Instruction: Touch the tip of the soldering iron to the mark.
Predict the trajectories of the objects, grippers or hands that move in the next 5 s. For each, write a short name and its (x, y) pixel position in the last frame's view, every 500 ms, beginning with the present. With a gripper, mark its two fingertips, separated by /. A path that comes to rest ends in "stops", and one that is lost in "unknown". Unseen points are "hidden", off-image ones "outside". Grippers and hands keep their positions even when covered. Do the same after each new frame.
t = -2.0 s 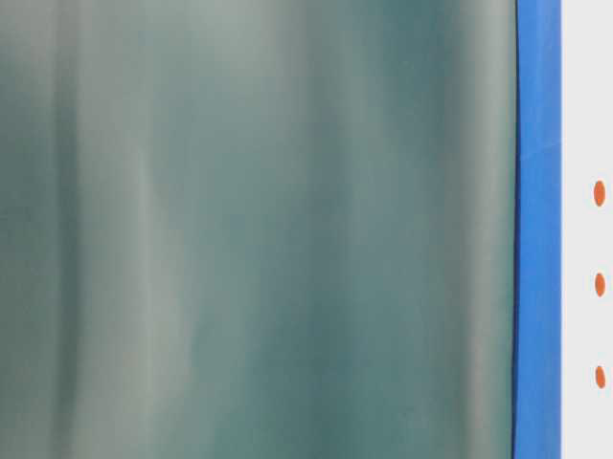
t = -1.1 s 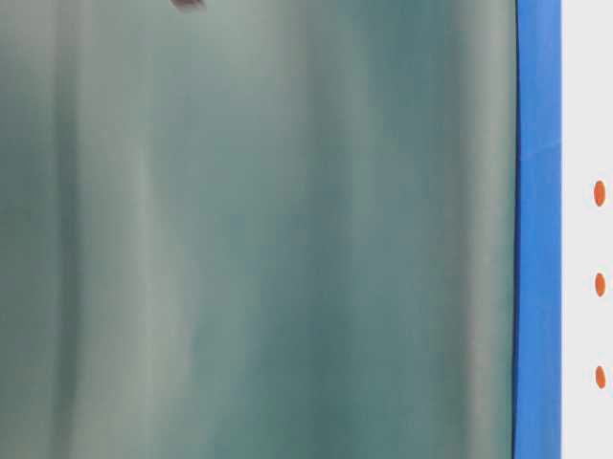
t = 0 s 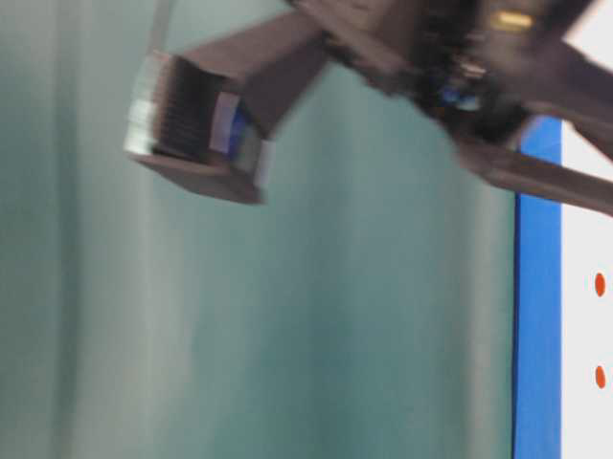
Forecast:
red-handled soldering iron: hidden hidden hidden hidden hidden hidden hidden (442, 267) (416, 254) (422, 232) (445, 194)
black robot gripper: outside outside outside outside outside outside outside (466, 253)/(457, 247) (437, 243)/(430, 237) (440, 221)/(433, 217) (462, 179)/(455, 177)

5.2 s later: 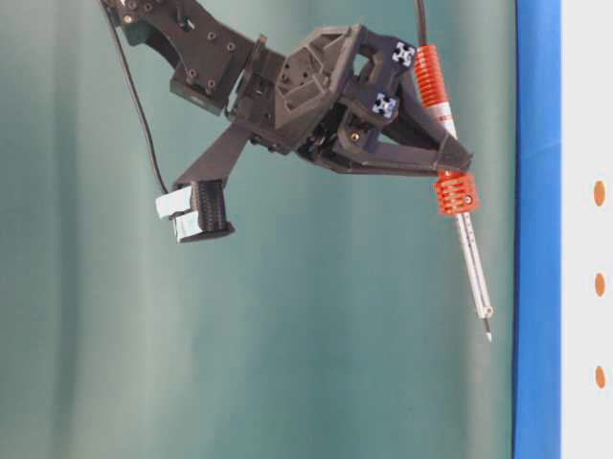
red-handled soldering iron: (454, 179) (453, 182) (462, 188) (507, 205) (556, 214) (556, 215) (556, 215) (521, 217) (461, 214) (428, 186) (428, 129)
black robot gripper: (470, 163)/(463, 162) (469, 165)/(462, 164) (477, 172)/(470, 170) (522, 187)/(514, 186) (574, 196)/(566, 194) (573, 197)/(565, 195) (573, 197)/(565, 195) (537, 199)/(529, 197) (477, 196)/(469, 194) (446, 168)/(438, 167) (445, 110)/(438, 110)

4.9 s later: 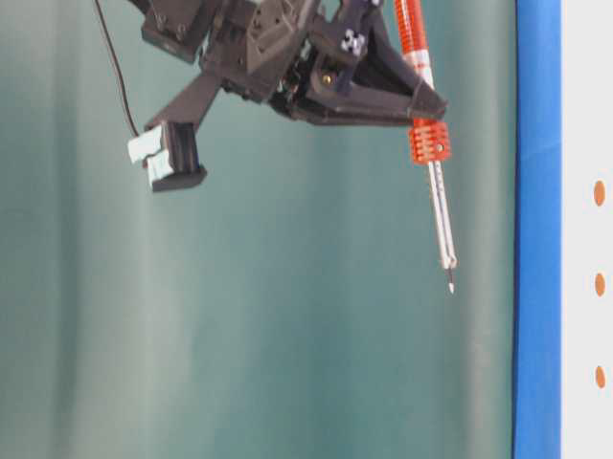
red-handled soldering iron: (427, 130) (431, 127) (434, 125) (510, 121) (553, 128) (555, 127) (554, 127) (509, 130) (424, 134) (399, 119) (397, 83)
black robot gripper: (444, 111)/(437, 111) (447, 109)/(440, 109) (450, 107)/(443, 107) (525, 101)/(518, 101) (569, 107)/(562, 108) (572, 106)/(564, 107) (571, 106)/(564, 107) (525, 110)/(518, 111) (439, 115)/(432, 115) (415, 101)/(408, 101) (414, 63)/(406, 65)

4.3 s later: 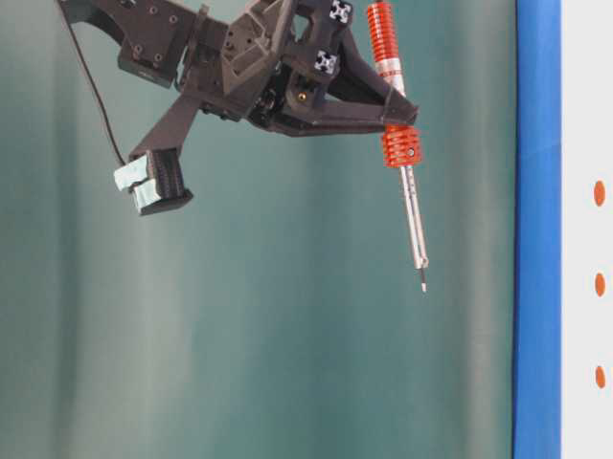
red-handled soldering iron: (399, 133) (398, 96) (396, 60) (407, 31) (472, 35) (537, 39) (550, 40) (550, 40) (543, 37) (421, 41) (382, 33)
black robot gripper: (416, 115)/(408, 115) (414, 77)/(407, 78) (413, 40)/(405, 42) (425, 10)/(417, 13) (489, 13)/(481, 16) (554, 16)/(546, 19) (567, 16)/(559, 19) (567, 16)/(559, 19) (560, 14)/(552, 17) (437, 22)/(429, 24) (399, 12)/(392, 15)

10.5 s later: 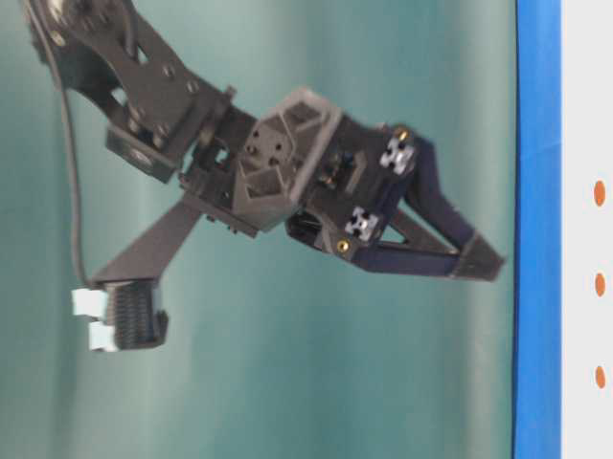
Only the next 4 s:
black robot gripper: (500, 271)/(483, 265) (416, 213)/(400, 211) (291, 20)/(303, 2) outside outside outside outside outside outside

